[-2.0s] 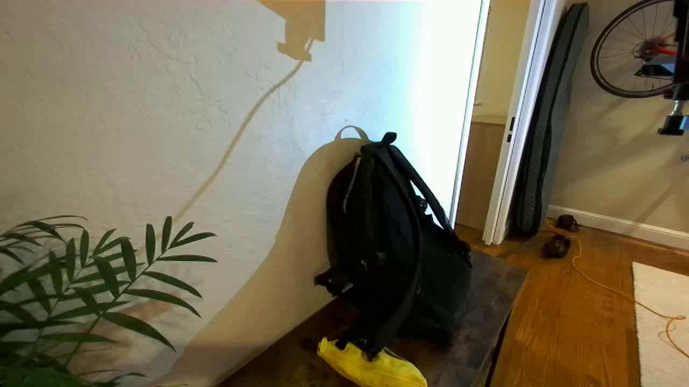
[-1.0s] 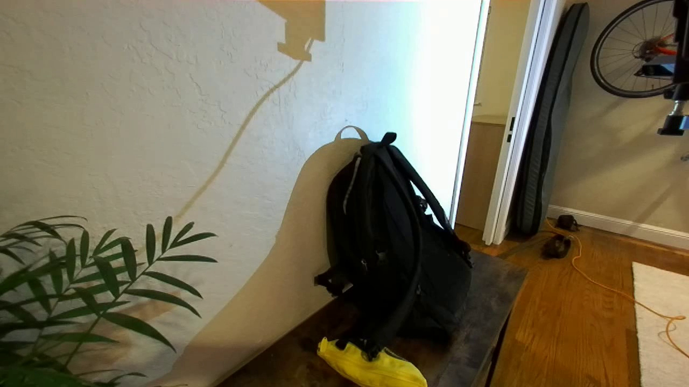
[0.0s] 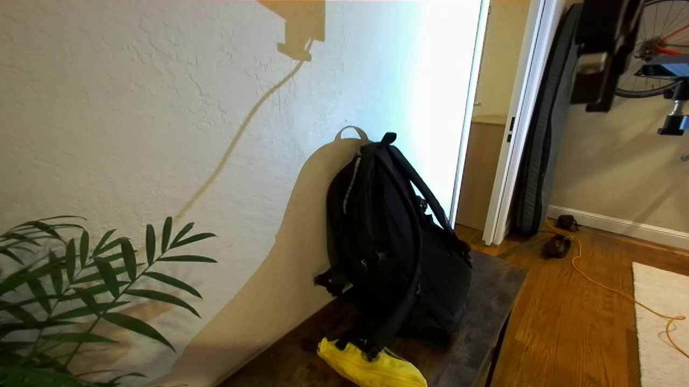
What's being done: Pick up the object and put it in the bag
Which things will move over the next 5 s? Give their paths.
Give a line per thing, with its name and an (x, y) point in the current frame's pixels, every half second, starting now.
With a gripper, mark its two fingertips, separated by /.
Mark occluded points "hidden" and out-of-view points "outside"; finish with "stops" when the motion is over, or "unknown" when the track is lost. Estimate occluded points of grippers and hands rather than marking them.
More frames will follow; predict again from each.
gripper: (593, 110)/(580, 102) (508, 170)/(482, 181) (498, 188)/(471, 202) (494, 192)/(466, 205) (469, 225)/(439, 240) (447, 251)/(417, 268) (443, 255)/(413, 272) (431, 300)/(399, 322) (417, 330)/(387, 355) (407, 351)/(377, 377) (396, 361)/outside

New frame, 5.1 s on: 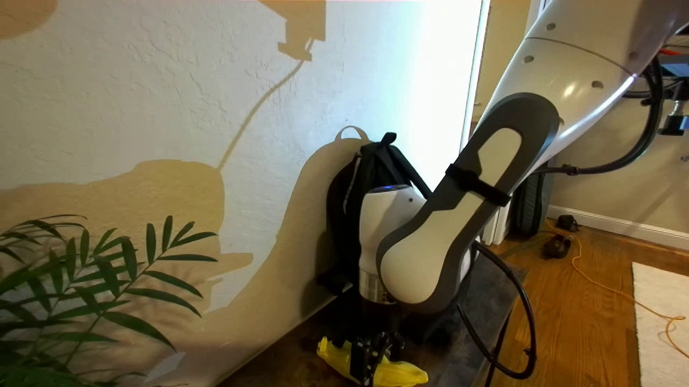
gripper: (394, 362)/outside (388, 354)/outside (391, 342)/(374, 379) (389, 340)/(372, 377) (380, 338)/(364, 374) (359, 324)/(341, 357) (356, 326)/(338, 359) (362, 331)/(344, 364) (374, 340)/(356, 374) (373, 348)/(351, 380) (373, 351)/(352, 383)

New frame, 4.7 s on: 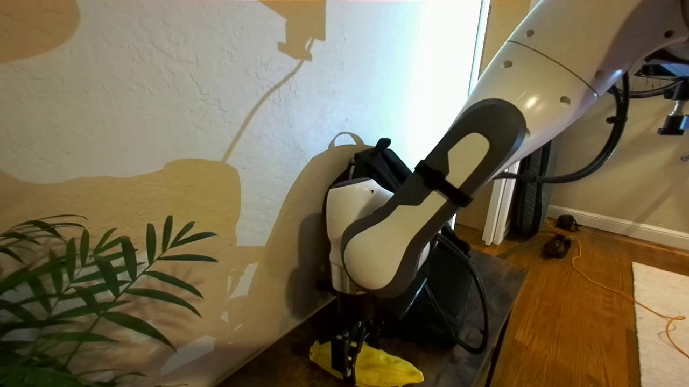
yellow pouch: (365, 365) (365, 365) (362, 366) (359, 367) (357, 359) (356, 331) (354, 299) (360, 316) (362, 353) (357, 379) (352, 385)
gripper: (373, 350)/(351, 381) (374, 351)/(353, 383) (372, 362)/(359, 383) (362, 377)/(359, 382) (359, 372)/(358, 374) (357, 337)/(355, 340) (353, 297)/(351, 300) (361, 314)/(359, 317) (367, 365)/(366, 368) outside (362, 380)/outside

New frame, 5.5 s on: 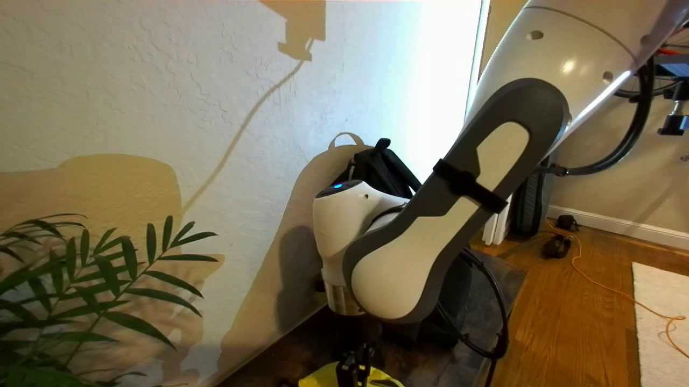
yellow pouch: (352, 384) (352, 383) (353, 383) (353, 383) (353, 383) (351, 386) (347, 386) (343, 386) (343, 386) (342, 359) (344, 327)
gripper: (377, 368)/outside (381, 357)/outside (388, 355)/outside (371, 354)/outside (373, 361)/outside (367, 380)/outside (365, 385)/outside outside outside (344, 367)/(335, 378) (342, 316)/(333, 325)

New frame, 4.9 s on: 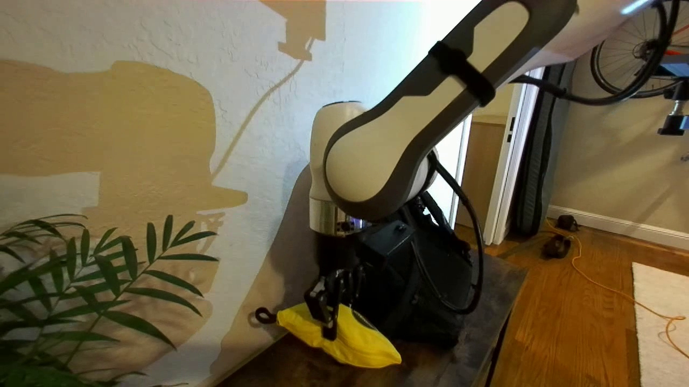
yellow pouch: (340, 335) (352, 304) (350, 292) (341, 299) (341, 275) (345, 250) (356, 243) (354, 244) (347, 248) stops
gripper: (339, 328)/(330, 338) (353, 294)/(342, 302) (349, 282)/(335, 288) (339, 288)/(321, 292) (343, 260)/(327, 263) (349, 233)/(333, 235) (361, 226)/(346, 227) (368, 227)/(353, 228) (348, 237)/(334, 238) (342, 238)/(328, 240) (347, 233)/(334, 235)

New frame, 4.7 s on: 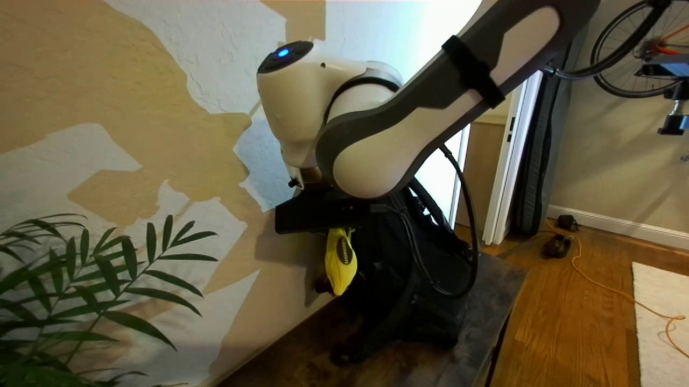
yellow pouch: (341, 253) (347, 246) (350, 238) (358, 226) (367, 218) (378, 213) (386, 208) (389, 207) (390, 210) (391, 213) (392, 221)
black backpack: (394, 254) (394, 254) (395, 254) (399, 253) (403, 253) (412, 251) (422, 247) (427, 245) (427, 246) (428, 246) (433, 249)
gripper: (345, 237)/(331, 238) (349, 229)/(336, 231) (353, 220)/(340, 222) (364, 208)/(351, 209) (376, 197)/(363, 198) (387, 197)/(374, 198) (398, 192)/(386, 193) (398, 194)/(387, 194) (398, 194)/(386, 195) (398, 195)/(387, 196) (401, 202)/(390, 203)

